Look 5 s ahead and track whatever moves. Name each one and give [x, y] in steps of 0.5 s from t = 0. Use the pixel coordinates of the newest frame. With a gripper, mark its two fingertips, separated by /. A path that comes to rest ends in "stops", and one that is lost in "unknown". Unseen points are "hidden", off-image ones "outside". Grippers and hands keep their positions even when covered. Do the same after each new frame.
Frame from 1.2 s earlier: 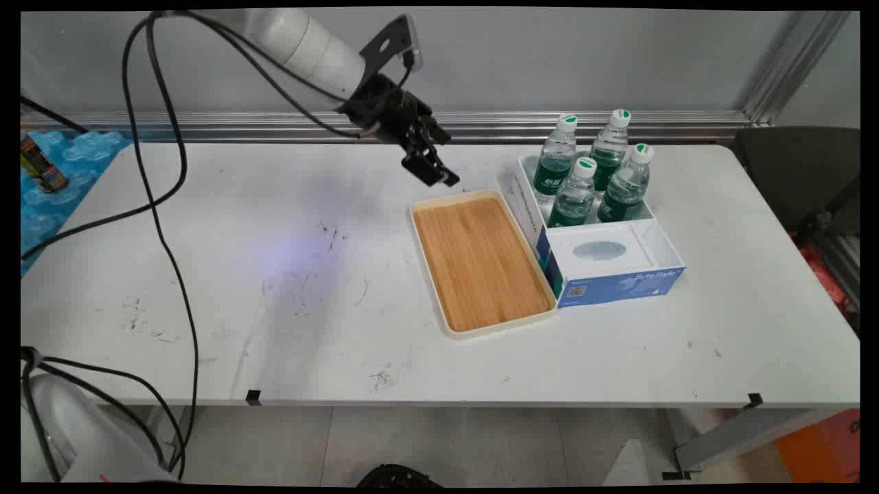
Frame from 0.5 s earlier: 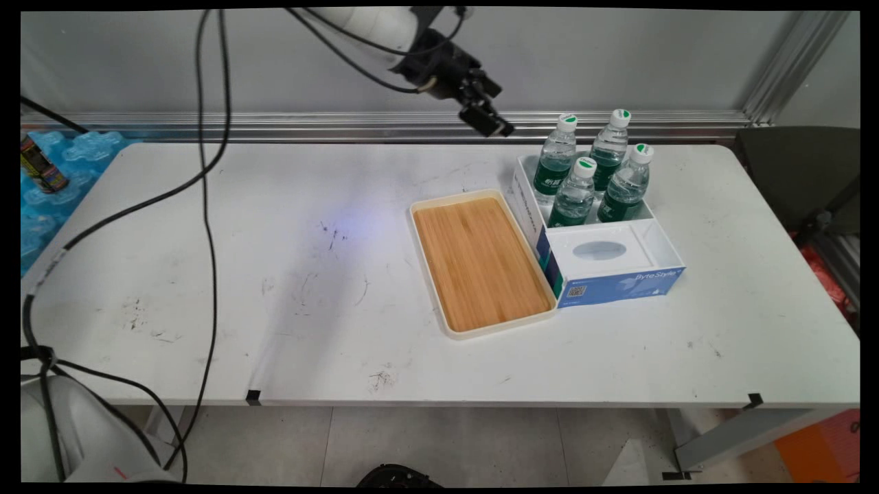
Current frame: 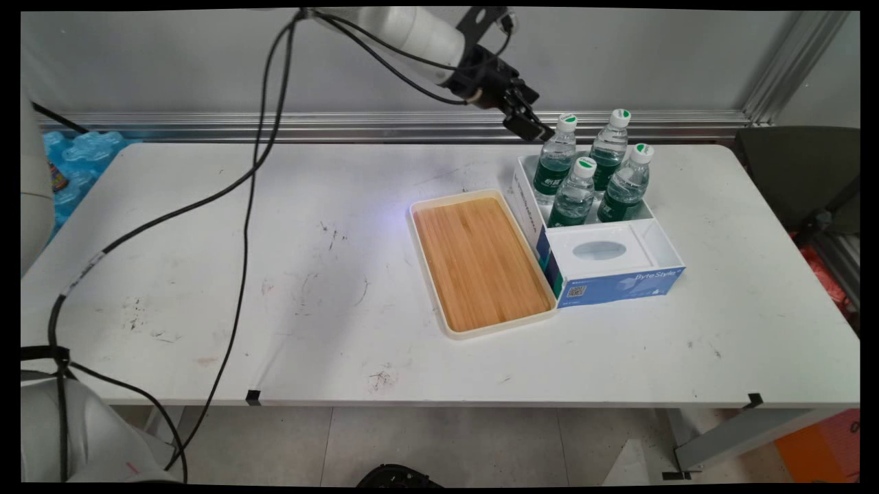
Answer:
clear water bottle with green label: [554, 165] [554, 165] [554, 165] [554, 165] [554, 162] [559, 141] [549, 122] [514, 132] [493, 168] [505, 211] [519, 225]
black two-finger gripper: [551, 136]/[537, 96] [561, 147]/[547, 111] [569, 157]/[555, 123] [572, 161]/[561, 133] [574, 159]/[565, 138] [579, 140]/[570, 119] [571, 123]/[562, 101] [534, 134]/[527, 109] [512, 171]/[505, 144] [523, 217]/[516, 188] [539, 232]/[530, 203]

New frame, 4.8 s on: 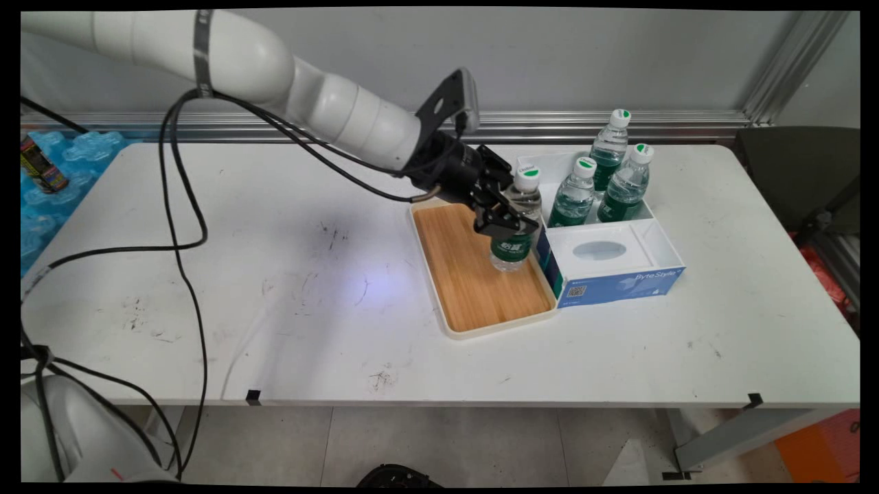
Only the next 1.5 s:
clear water bottle with green label: [516, 221] [523, 232] [527, 239] [528, 241]
black two-finger gripper: [536, 226]/[527, 198] [543, 240]/[535, 211] [546, 247]/[538, 219] [545, 255]/[536, 215]

